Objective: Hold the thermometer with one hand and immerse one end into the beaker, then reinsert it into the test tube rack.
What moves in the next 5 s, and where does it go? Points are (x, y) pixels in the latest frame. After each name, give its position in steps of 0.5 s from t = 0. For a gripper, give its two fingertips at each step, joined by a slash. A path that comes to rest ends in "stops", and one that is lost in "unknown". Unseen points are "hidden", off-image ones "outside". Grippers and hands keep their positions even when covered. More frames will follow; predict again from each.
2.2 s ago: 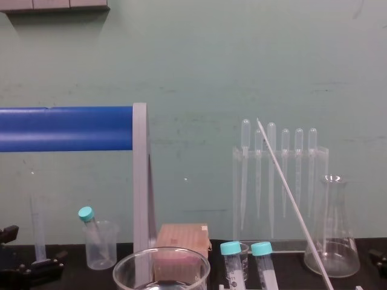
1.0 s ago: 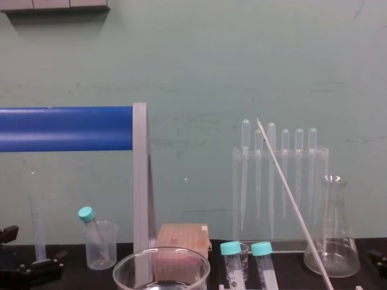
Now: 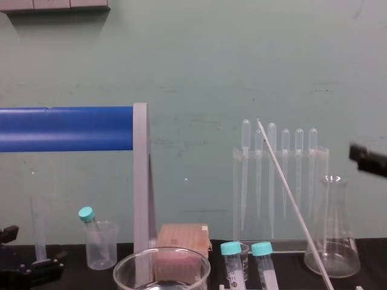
glass thermometer with red bulb: (303, 225) (303, 225) (303, 225) (303, 225) (303, 225) (303, 225) (303, 225) (303, 225) (305, 225) (307, 201) (306, 163)
right gripper: (353, 152)/(386, 143) (304, 105)/(351, 98) (263, 130)/(310, 124) (252, 154)/(298, 147) (251, 166)/(296, 159) (251, 174)/(293, 169) (257, 174)/(287, 170) (263, 173)/(281, 170) (270, 172)/(277, 171) (275, 145)/(280, 144) (277, 100)/(283, 100)

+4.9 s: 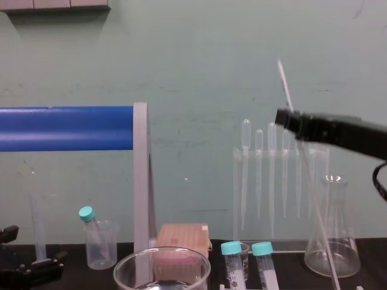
glass thermometer with red bulb: (308, 176) (294, 109) (238, 69) (175, 82) (141, 120) (146, 152) (145, 165) (144, 178) (144, 183) stops
right gripper: (279, 117)/(284, 117) (272, 31)/(278, 31) (214, 0)/(220, 0) (150, 0)/(156, 1) (114, 39)/(120, 40) (120, 82)/(126, 82) (119, 97)/(125, 97) (118, 113)/(124, 112) (118, 119)/(124, 118) stops

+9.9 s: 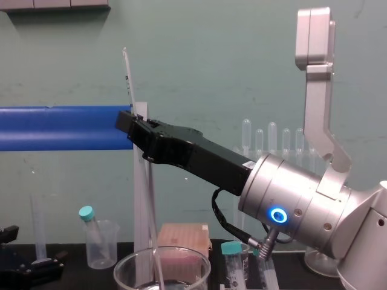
glass thermometer with red bulb: (146, 184) (146, 184) (146, 184) (146, 184) (146, 184) (146, 184) (146, 184) (149, 142) (192, 43) (310, 35) (349, 99)
right gripper: (120, 120)/(126, 119) (120, 120)/(126, 119) (120, 120)/(126, 119) (120, 120)/(126, 119) (120, 120)/(126, 119) (120, 120)/(126, 119) (120, 120)/(126, 119) (126, 71)/(132, 71) (183, 0)/(189, 0) (299, 0)/(305, 0) (336, 14)/(342, 15)

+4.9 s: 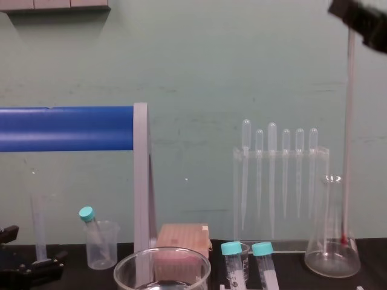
glass thermometer with red bulb: (349, 91) (351, 133) (346, 147) (339, 166) (330, 191) (326, 206) (325, 211) (322, 214) (313, 220) (307, 224) (305, 225)
right gripper: (336, 4)/(342, 5) (336, 53)/(342, 53) (329, 71)/(335, 72) (319, 95)/(325, 95) (308, 124)/(314, 124) (303, 143)/(309, 142) (301, 148)/(307, 148) (299, 148)/(309, 147) (291, 148)/(313, 145) (290, 148)/(323, 144) (302, 148)/(342, 142)

